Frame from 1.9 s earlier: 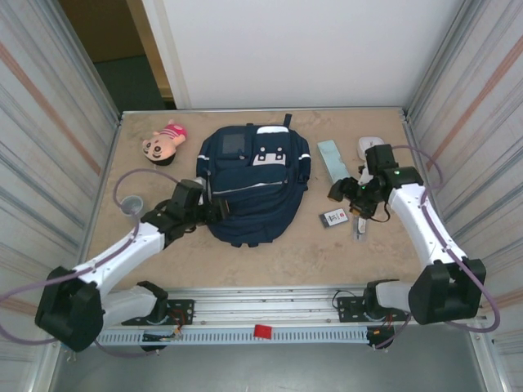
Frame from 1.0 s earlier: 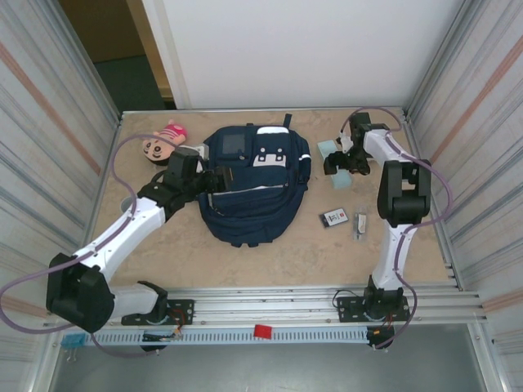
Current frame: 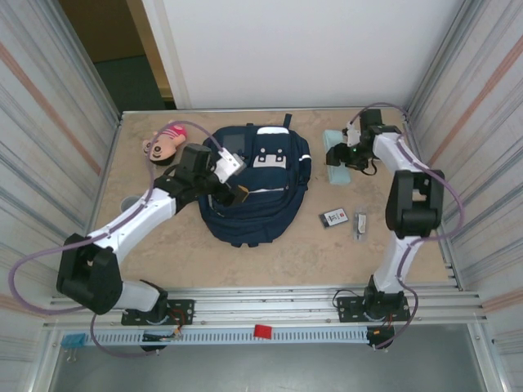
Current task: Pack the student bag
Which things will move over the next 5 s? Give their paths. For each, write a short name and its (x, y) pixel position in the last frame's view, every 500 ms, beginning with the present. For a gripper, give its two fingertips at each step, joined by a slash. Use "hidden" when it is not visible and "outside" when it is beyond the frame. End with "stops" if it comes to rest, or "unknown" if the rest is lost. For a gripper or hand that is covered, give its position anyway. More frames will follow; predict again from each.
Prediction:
navy blue backpack: (254, 184) (254, 184) (254, 184) (254, 179) (256, 188) (258, 198) (260, 201) (260, 200) stops
light blue pencil case: (337, 157) (336, 168) (334, 169) (333, 171) (333, 176) (311, 201) (285, 208) (269, 198) hidden hidden hidden
robot's left gripper: (231, 171)/(246, 190) (245, 181)/(252, 204) (249, 190)/(253, 216) (250, 190)/(252, 202) (255, 194)/(255, 194) (255, 178)/(255, 179) (260, 174)/(260, 174) (261, 170)/(262, 170) (257, 167)/(257, 168) stops
robot's right gripper: (330, 163)/(344, 166) (328, 174)/(342, 181) (327, 173)/(340, 180) (326, 175)/(339, 183) (329, 176)/(339, 185) (308, 206)/(318, 215) (275, 213)/(286, 223) (261, 183)/(273, 197) (269, 201)/(278, 212) (257, 201)/(262, 207) (237, 189)/(240, 193)

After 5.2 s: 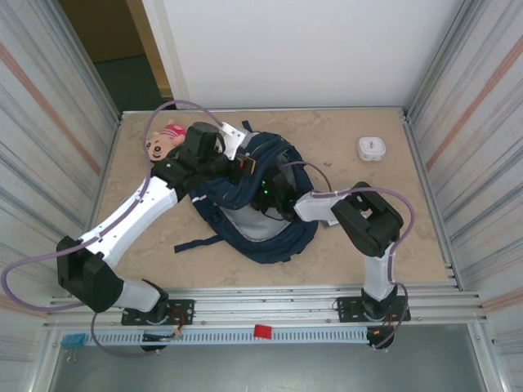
robot's left gripper: (254, 162)/(254, 162) (238, 166)/(239, 166) (265, 208)/(266, 209) (272, 221)/(273, 223) (272, 210)/(278, 223) (309, 195)/(317, 216) (326, 203)/(334, 223) (328, 211)/(335, 231) (331, 212)/(334, 226) (333, 213)/(335, 227) (330, 220)/(330, 234)
robot's right gripper: (238, 188)/(244, 195) (274, 190)/(285, 199) (334, 205)/(348, 219) (350, 208)/(368, 221) (338, 208)/(357, 220) (368, 194)/(380, 211) (375, 195)/(385, 214) (374, 194)/(383, 213) (373, 194)/(381, 212) (371, 195)/(379, 213) (360, 199)/(365, 216)

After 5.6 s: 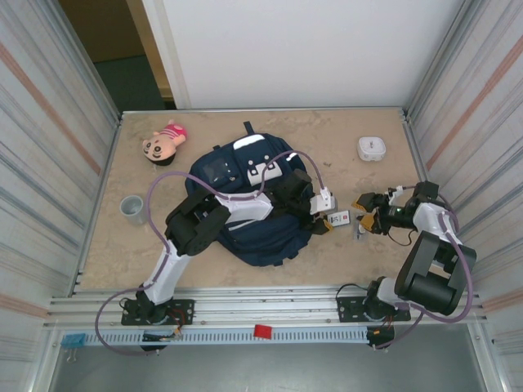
small dark box with white label: (336, 219) (337, 213) (337, 212) (337, 209) (338, 203) (339, 198) (339, 198) (318, 203) (265, 202) hidden hidden
robot's left gripper: (333, 214)/(333, 227) (334, 208)/(335, 222) (335, 207)/(336, 220) (334, 204)/(336, 218) (297, 175)/(305, 201) (269, 202)/(279, 227) (273, 212)/(277, 220) (265, 180)/(266, 181) (259, 170)/(260, 171) (258, 169)/(259, 170) (260, 172)/(261, 173)
robot's right gripper: (353, 204)/(357, 218) (350, 207)/(353, 216) (348, 209)/(350, 214) (349, 209)/(350, 212) (355, 199)/(356, 201) (350, 198)/(351, 200) (350, 198)/(351, 200) (331, 202)/(332, 203) (277, 202)/(278, 204) (243, 194)/(247, 198) (274, 187)/(284, 197)

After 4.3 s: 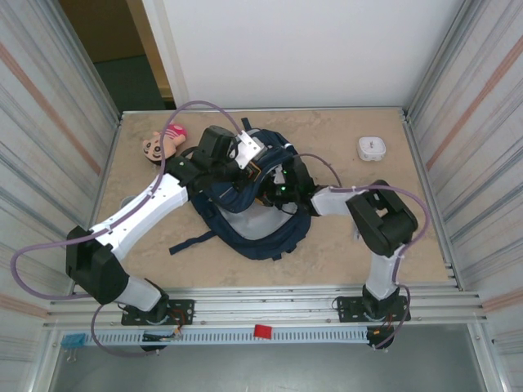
robot's left gripper: (258, 169)/(259, 170) (258, 170)/(259, 171) (263, 172)/(263, 173) (270, 178)/(271, 179) (222, 173)/(234, 188) (215, 193)/(221, 213) (223, 193)/(225, 204) (225, 205)/(226, 209) (227, 199)/(230, 207) (227, 206)/(227, 206) (226, 208)/(227, 209)
robot's right gripper: (249, 194)/(250, 195) (260, 187)/(268, 196) (276, 197)/(286, 204) (259, 206)/(266, 208) (262, 193)/(263, 194) (263, 190)/(264, 191) (265, 190)/(265, 190) (264, 189)/(265, 189) (264, 189)/(265, 189) (280, 204)/(291, 211) (282, 206)/(288, 208)

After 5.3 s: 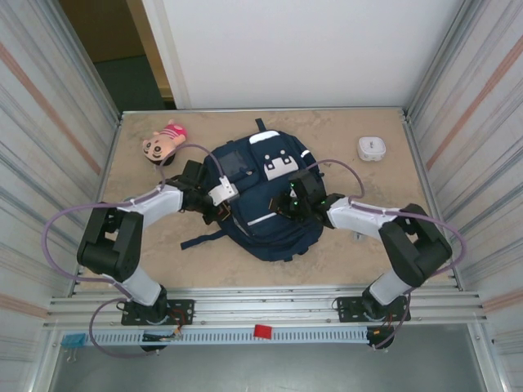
navy blue backpack: (264, 194) (263, 195) (261, 195) (261, 195) (262, 193) (261, 189) (262, 190) (263, 190) (259, 190) (255, 192) (249, 195)
robot's left gripper: (229, 212)/(229, 213) (241, 231)/(241, 231) (245, 213)/(248, 234) (247, 206)/(243, 230) (247, 215)/(247, 216) (253, 210)/(253, 211) (259, 209)/(259, 209) (259, 208)/(259, 208) (252, 207)/(253, 208) (218, 198)/(235, 198) (217, 232)/(232, 220)
robot's right gripper: (273, 207)/(276, 209) (267, 199)/(270, 201) (269, 186)/(279, 192) (300, 207)/(312, 217) (302, 196)/(311, 205) (294, 191)/(306, 195) (267, 217)/(280, 218) (271, 211)/(272, 211) (306, 206)/(306, 206) (294, 218)/(294, 218) (283, 228)/(283, 228)

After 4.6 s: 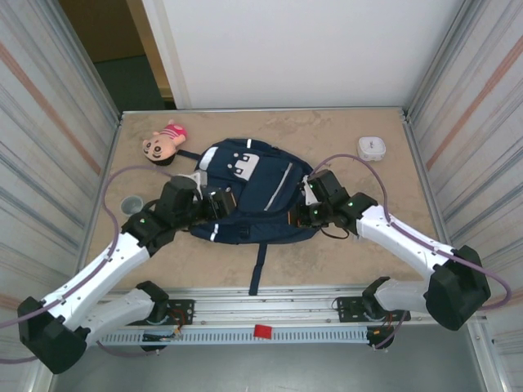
navy blue backpack: (254, 193) (248, 195) (253, 186) (248, 185) (246, 187) (242, 192) (241, 194) (241, 194) (241, 195) stops
robot's left gripper: (217, 205)/(234, 200) (217, 227)/(231, 214) (207, 185)/(220, 172) (226, 212)/(236, 200) (227, 206)/(230, 203) (210, 208)/(213, 205) (226, 204)/(242, 210) (269, 204)/(273, 215) (251, 211)/(251, 212) (245, 210)/(250, 234) (263, 211)/(264, 212)
robot's right gripper: (291, 219)/(292, 219) (279, 231)/(279, 231) (254, 229)/(255, 229) (246, 224)/(246, 224) (260, 220)/(261, 219) (283, 210)/(284, 210) (284, 211)/(285, 211) (283, 210)/(284, 210) (286, 207)/(286, 207) (282, 211)/(283, 211) (286, 211)/(287, 211)

